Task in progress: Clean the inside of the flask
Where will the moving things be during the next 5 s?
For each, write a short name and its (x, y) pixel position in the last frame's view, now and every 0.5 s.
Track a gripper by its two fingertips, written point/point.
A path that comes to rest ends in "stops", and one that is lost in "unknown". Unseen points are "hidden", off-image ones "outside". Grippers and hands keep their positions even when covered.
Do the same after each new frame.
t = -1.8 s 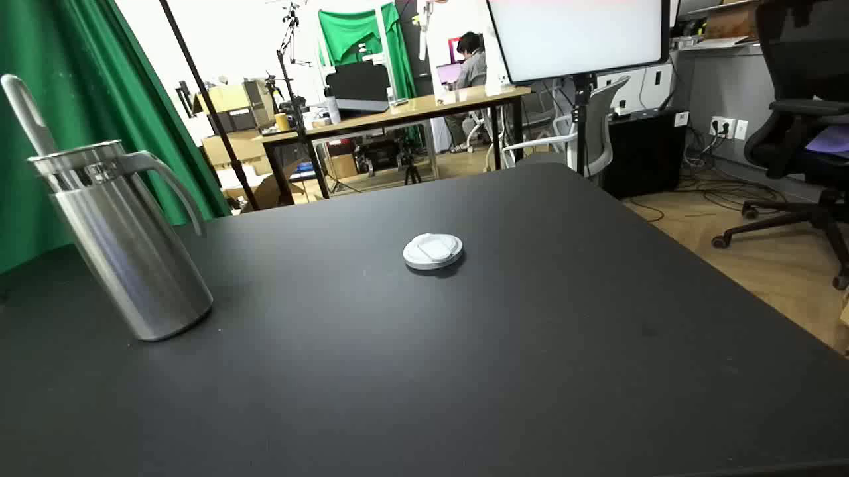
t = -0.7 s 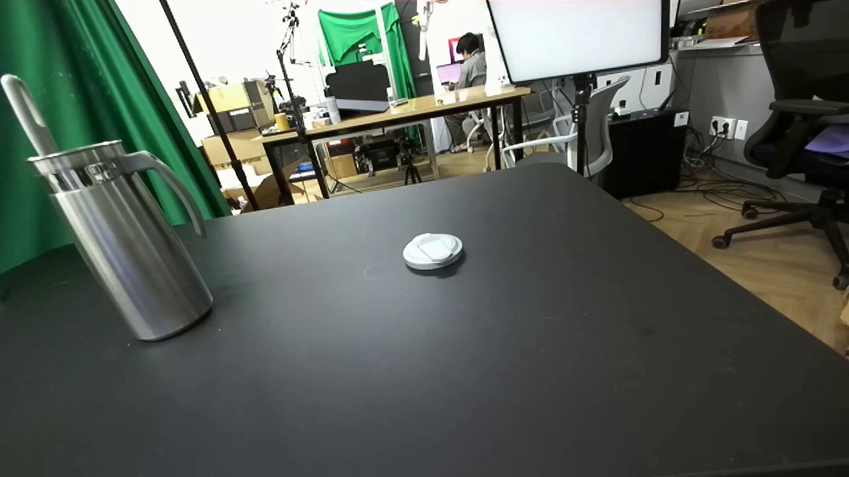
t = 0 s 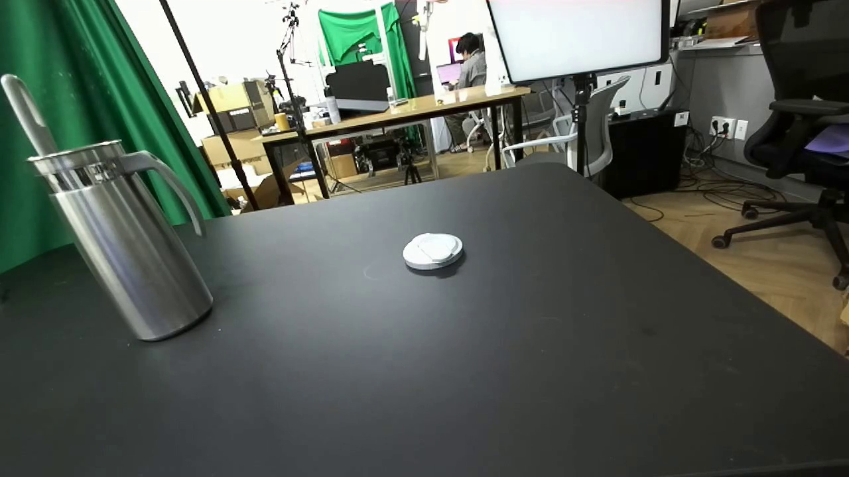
white bottle brush: (85, 199) (85, 199) (85, 199) (85, 199) (88, 198) (90, 197) (90, 197) (90, 197) (93, 197) (86, 164) (61, 108)
black robot gripper: outside outside (42, 90)/(2, 98) (33, 111)/(13, 117) outside outside (28, 25)/(0, 34) (66, 80)/(7, 89) (56, 109)/(31, 114) (33, 75)/(21, 77) outside

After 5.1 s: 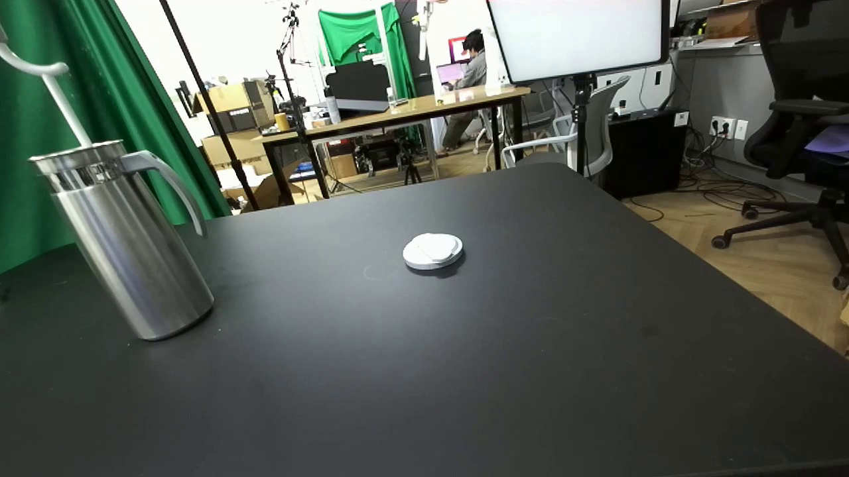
stainless steel flask: (127, 238) (124, 242) (132, 239) (137, 237) (138, 238) (143, 237) (150, 235) (157, 233) (146, 239) (127, 244) (128, 236)
white bottle brush: (53, 93) (74, 148) (75, 140) (67, 113) (60, 96) (58, 84) (57, 74) (56, 64) (76, 152) (70, 167) (32, 82)
black robot gripper: outside (21, 76)/(9, 78) (8, 47)/(3, 49) outside outside outside outside outside (9, 57)/(5, 59) (30, 102)/(19, 105) outside

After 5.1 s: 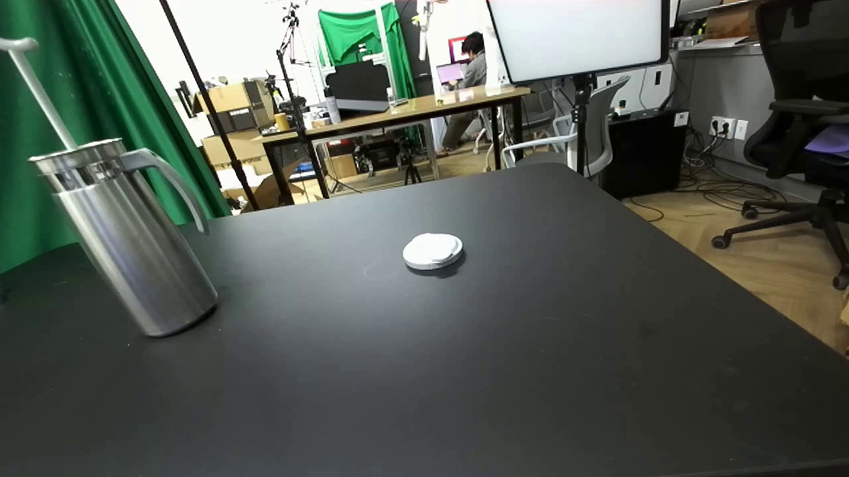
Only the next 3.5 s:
stainless steel flask: (129, 235) (86, 256) (86, 257) (91, 256) (111, 245) (120, 241) (117, 242) (114, 244)
white bottle brush: (26, 70) (44, 190) (54, 212) (53, 180) (32, 99) (38, 99) (60, 156) (68, 182)
black robot gripper: outside (1, 83)/(1, 86) (21, 117)/(9, 119) (11, 84)/(1, 87) outside outside outside (13, 86)/(3, 89)

